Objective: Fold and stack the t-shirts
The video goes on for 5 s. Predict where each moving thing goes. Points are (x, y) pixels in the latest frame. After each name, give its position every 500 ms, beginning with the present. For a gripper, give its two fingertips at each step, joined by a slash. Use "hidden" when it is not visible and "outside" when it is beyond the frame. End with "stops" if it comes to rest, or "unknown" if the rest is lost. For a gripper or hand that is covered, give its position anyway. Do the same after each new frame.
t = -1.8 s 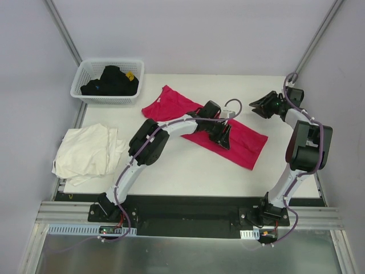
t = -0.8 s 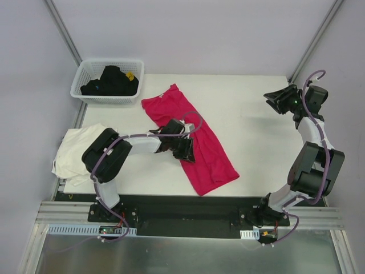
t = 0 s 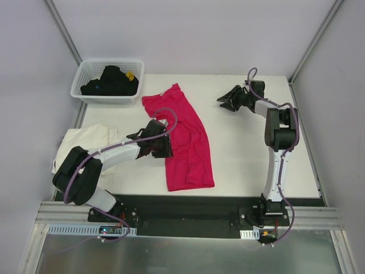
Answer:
red t-shirt: (183, 139) (183, 139) (183, 138) (183, 138) (191, 130) (197, 126) stops
robot's left gripper: (168, 155)/(173, 155) (163, 141)/(168, 140) (163, 140)/(168, 139) (161, 141)/(166, 140) (159, 142)/(165, 142) (160, 143)/(165, 143) (163, 146)/(167, 145) (158, 158)/(163, 158) (170, 161)/(175, 162) (173, 163)/(178, 164) (170, 167)/(175, 168)
robot's right gripper: (218, 100)/(221, 105) (201, 104)/(204, 108) (182, 109)/(185, 113) (185, 111)/(185, 111) (204, 103)/(204, 103) (218, 99)/(219, 102) (229, 102)/(231, 107) (221, 135)/(223, 139) (223, 156)/(225, 160) (219, 164)/(222, 167) (213, 168)/(215, 172)

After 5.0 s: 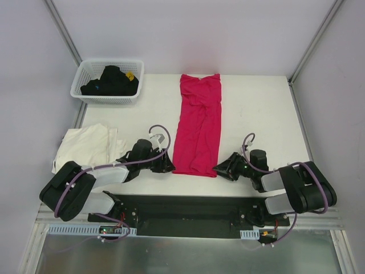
red t-shirt: (198, 126) (198, 126) (198, 126) (198, 126) (198, 126) (198, 126) (198, 126) (198, 126) (198, 126) (199, 122) (199, 117)
robot's left gripper: (170, 167)/(175, 168) (173, 165)/(178, 165) (174, 165)/(179, 165) (174, 165)/(178, 166) (174, 165)/(178, 166) (173, 169)/(178, 169) (174, 171)/(176, 171) (175, 170)/(176, 170) (175, 165)/(176, 165) (174, 158)/(174, 158) (177, 145)/(178, 145)
robot's right gripper: (213, 168)/(215, 172) (211, 167)/(213, 171) (212, 167)/(214, 171) (222, 169)/(225, 173) (214, 167)/(218, 171) (206, 170)/(210, 174) (208, 173)/(209, 174) (209, 173)/(209, 173) (209, 173)/(209, 173) (215, 165)/(215, 165) (216, 154)/(216, 154)

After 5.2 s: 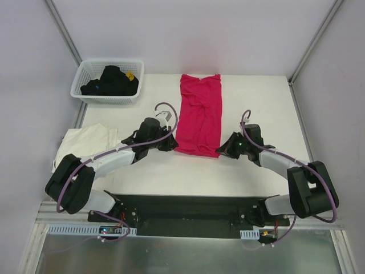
red t-shirt: (200, 116) (200, 114) (200, 111) (200, 110) (200, 109) (201, 107) (201, 106) stops
robot's left gripper: (178, 144)/(178, 144) (179, 134)/(179, 134) (181, 125)/(182, 125) (182, 115)/(182, 115) (182, 111)/(182, 111) (181, 109)/(182, 109) (182, 110)/(182, 110) (183, 106)/(184, 106) (182, 99)/(184, 99) (178, 103)/(185, 102) (177, 123)/(184, 123)
robot's right gripper: (217, 151)/(217, 151) (215, 138)/(215, 138) (216, 130)/(216, 130) (218, 121)/(218, 121) (217, 115)/(217, 115) (217, 112)/(217, 112) (217, 113)/(217, 113) (217, 109)/(218, 111) (219, 98)/(221, 101) (223, 99)/(225, 102) (226, 121)/(228, 125)

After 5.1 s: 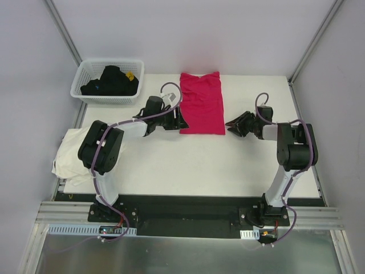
robot's left gripper: (181, 126)/(188, 125) (178, 129)/(186, 128) (178, 131)/(186, 130) (178, 132)/(186, 131) (179, 132)/(186, 131) (180, 133)/(187, 132) (181, 132)/(188, 130) (182, 131)/(188, 129) (184, 132)/(187, 131) stops
robot's right gripper: (226, 124)/(228, 128) (229, 124)/(231, 129) (227, 125)/(229, 130) (222, 127)/(224, 131) (225, 130)/(227, 135) (223, 130)/(225, 135) (220, 128)/(223, 133) (220, 129)/(222, 132) stops

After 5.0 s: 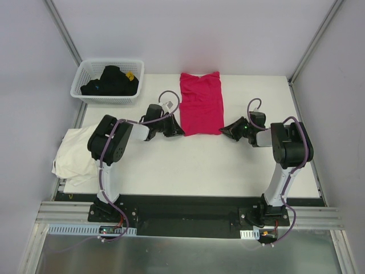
red t-shirt: (202, 104) (200, 115) (200, 130) (200, 134) (200, 131) (200, 127) (201, 124) (201, 122) (203, 118) (203, 111) (202, 102)
robot's left gripper: (185, 133)/(185, 133) (181, 142)/(182, 142) (177, 159)/(178, 159) (174, 162)/(174, 162) (176, 149)/(177, 149) (176, 137)/(176, 137) (175, 124)/(175, 124) (175, 113)/(175, 113) (177, 107)/(178, 107) (177, 97)/(177, 97) (176, 91)/(177, 91)
robot's right gripper: (220, 130)/(220, 130) (220, 140)/(220, 140) (222, 164)/(222, 164) (225, 169)/(225, 169) (227, 152)/(227, 152) (227, 136)/(227, 136) (226, 121)/(226, 122) (226, 114)/(226, 114) (226, 103)/(226, 103) (224, 93)/(224, 93) (223, 84)/(223, 84)

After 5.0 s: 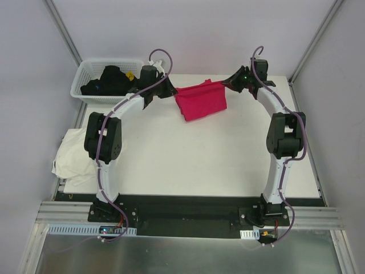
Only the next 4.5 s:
robot's left gripper: (176, 91)/(177, 91) (174, 97)/(175, 97) (172, 99)/(172, 99) (173, 102)/(173, 102) (176, 96)/(176, 96) (174, 90)/(174, 90) (173, 88)/(174, 88) (174, 90)/(174, 90) (175, 94)/(175, 94) (174, 94)/(175, 93)
robot's right gripper: (223, 84)/(223, 84) (222, 96)/(222, 96) (224, 96)/(224, 96) (224, 101)/(224, 101) (223, 91)/(223, 91) (221, 80)/(221, 80) (218, 78)/(218, 78) (213, 84)/(213, 84) (214, 86)/(215, 88) (218, 87)/(220, 90)

